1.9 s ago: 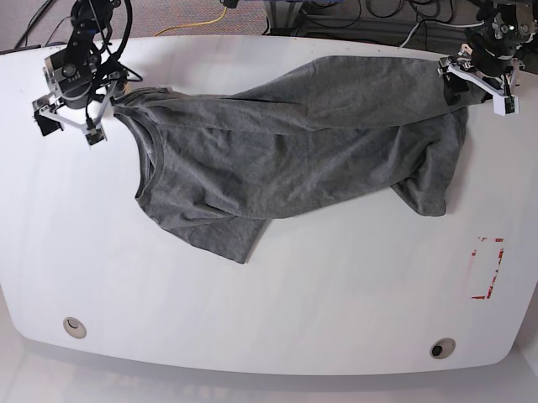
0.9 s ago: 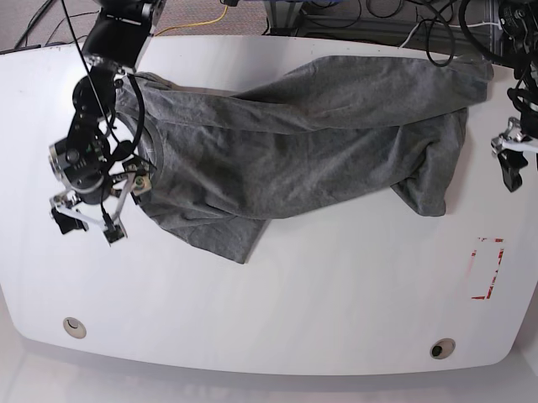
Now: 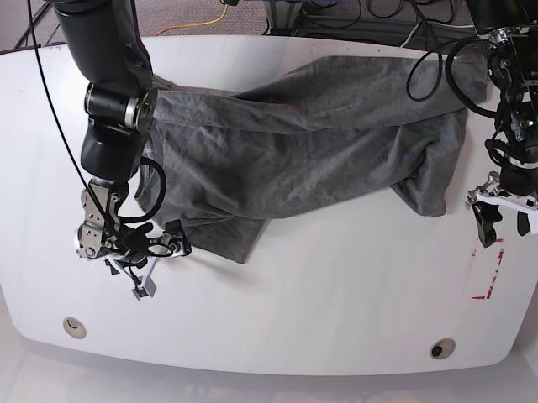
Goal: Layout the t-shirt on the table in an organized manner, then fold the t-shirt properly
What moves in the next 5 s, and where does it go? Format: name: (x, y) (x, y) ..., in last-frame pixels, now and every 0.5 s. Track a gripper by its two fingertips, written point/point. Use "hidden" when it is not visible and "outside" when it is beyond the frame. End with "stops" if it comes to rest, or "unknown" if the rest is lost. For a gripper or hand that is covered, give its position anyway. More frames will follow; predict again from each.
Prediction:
robot's left gripper: (524, 237)/(493, 248) (517, 240)/(484, 248) (517, 239)/(484, 247) (509, 227)/(478, 236) (500, 225)/(470, 235) (491, 222)/(463, 235) (479, 218)/(454, 232) (450, 215)/(426, 229) (449, 214)/(427, 227) (445, 213)/(438, 217) (445, 210)/(444, 211)
robot's right gripper: (184, 254)/(145, 263) (197, 237)/(159, 243) (213, 230)/(176, 235) (222, 225)/(185, 233) (220, 212)/(197, 220) (209, 214)/(205, 216) stops

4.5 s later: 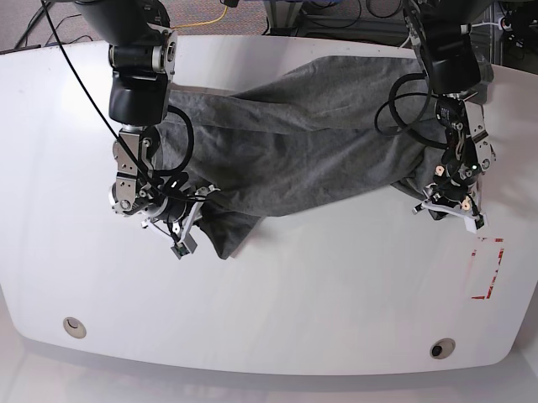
grey t-shirt: (299, 147) (300, 146) (301, 147) (302, 166) (300, 187) (296, 208) (301, 243) (311, 292) (315, 342) (310, 332) (288, 259)
robot's left gripper: (445, 213)/(438, 217) (445, 210)/(444, 211) (456, 220)/(455, 221) (478, 263)/(477, 264) (499, 300)/(497, 301) (491, 317)/(489, 317) (515, 361)/(513, 362) outside outside outside (513, 315)/(512, 315)
robot's right gripper: (208, 214)/(205, 215) (208, 214)/(205, 216) (201, 215)/(198, 216) (182, 239)/(179, 241) (165, 271)/(161, 273) (173, 281)/(170, 283) (154, 325)/(151, 327) outside outside (79, 377)/(75, 378) (103, 261)/(99, 263)

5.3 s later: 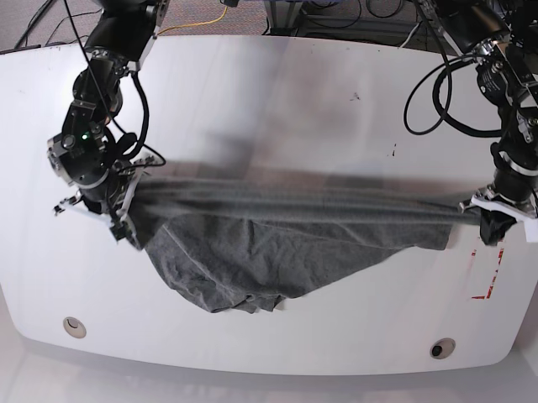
grey t-shirt: (282, 235) (289, 207) (288, 186) (292, 173) (297, 160) (296, 160) (294, 163) stops
robot's left gripper: (496, 249)/(495, 249) (492, 183)/(491, 184) (494, 140)/(493, 141) (496, 121)/(495, 122) (498, 118)/(475, 123) (510, 116)/(487, 123) (527, 169)/(503, 178) (516, 194)/(492, 204) (503, 190)/(478, 198) (507, 189)/(482, 197) (509, 182)/(485, 192)
robot's right gripper: (118, 212)/(115, 213) (135, 153)/(132, 155) (142, 124)/(139, 126) (158, 91)/(124, 109) (164, 88)/(122, 111) (157, 101)/(114, 124) (146, 135)/(102, 159) (147, 155)/(103, 178) (152, 135)/(109, 159) (150, 143)/(106, 167) (169, 197)/(122, 220)

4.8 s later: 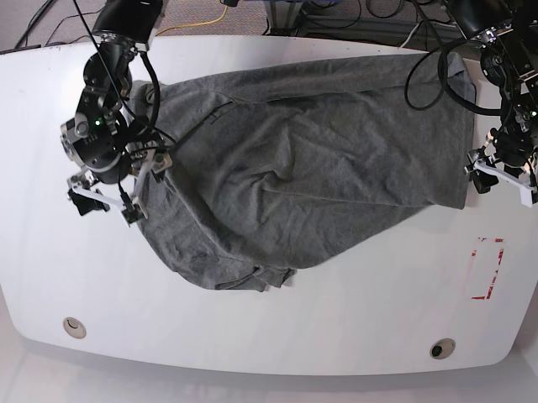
robot's left gripper: (508, 186)/(484, 195) (509, 175)/(488, 186) (499, 180)/(479, 192) (479, 182)/(457, 192) (473, 193)/(451, 202) (450, 192)/(440, 194) (453, 199)/(442, 202) (470, 205)/(437, 213) (472, 211)/(440, 220) (469, 204)/(439, 214) (458, 206)/(448, 209)
robot's right gripper: (157, 184)/(110, 206) (192, 195)/(146, 221) (196, 183)/(150, 208) (196, 173)/(150, 198) stops

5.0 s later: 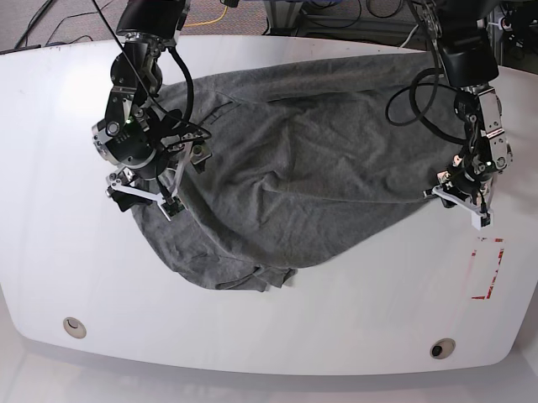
grey t-shirt: (293, 164) (293, 164) (293, 164) (293, 164) (294, 163) (294, 162) (294, 164) (294, 171) (286, 172) (279, 170) (279, 170)
robot's left gripper: (458, 206)/(448, 209) (462, 218)/(455, 219) (449, 233)/(440, 234) (470, 216)/(452, 219) (483, 204)/(448, 217) (460, 199)/(427, 209) (448, 196)/(435, 199) (448, 212)/(445, 213) (425, 214)/(422, 214) (430, 175)/(411, 174) (440, 181)/(400, 177)

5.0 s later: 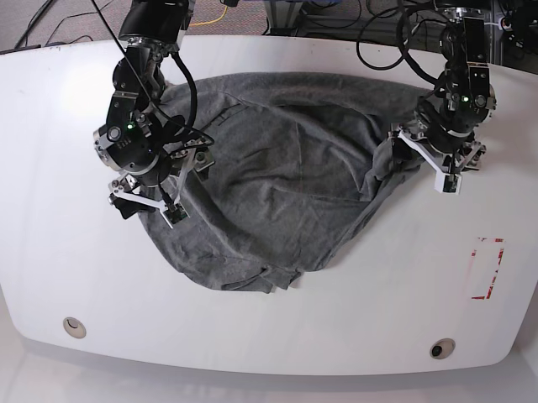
robot's left gripper: (440, 181)/(400, 177) (472, 192)/(433, 192) (487, 188)/(448, 182) (486, 191)/(451, 169) (464, 173)/(440, 139) (448, 174)/(427, 139) (442, 169)/(423, 134) (444, 164)/(433, 142) (444, 164)/(433, 142) (426, 145)/(422, 135) (419, 144)/(415, 135)

